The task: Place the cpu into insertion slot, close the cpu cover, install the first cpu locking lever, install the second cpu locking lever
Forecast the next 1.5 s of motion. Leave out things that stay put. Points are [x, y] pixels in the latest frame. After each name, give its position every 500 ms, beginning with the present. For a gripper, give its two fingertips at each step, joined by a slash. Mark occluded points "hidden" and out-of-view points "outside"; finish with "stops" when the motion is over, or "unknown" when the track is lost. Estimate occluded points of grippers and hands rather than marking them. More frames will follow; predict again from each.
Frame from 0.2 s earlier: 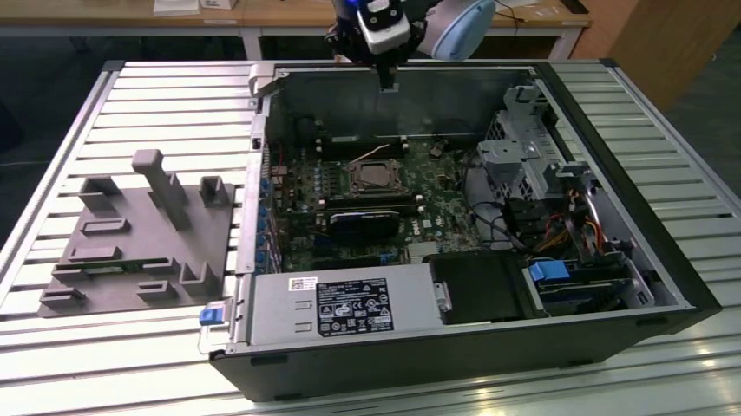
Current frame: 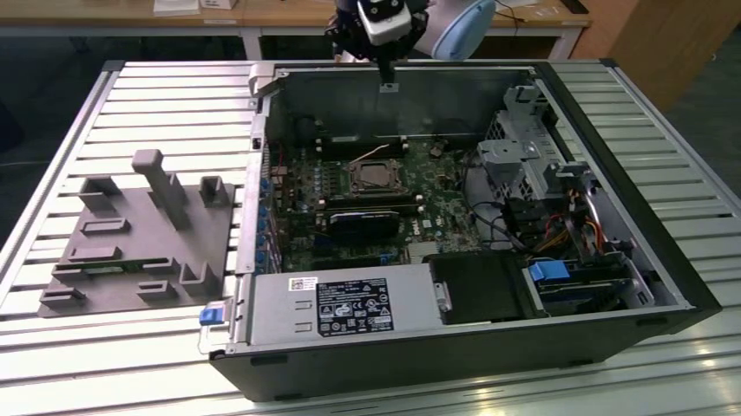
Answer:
gripper: [389, 87]/[389, 87] [391, 74]/[390, 74] [392, 60]/[392, 60] [391, 57]/[391, 57]

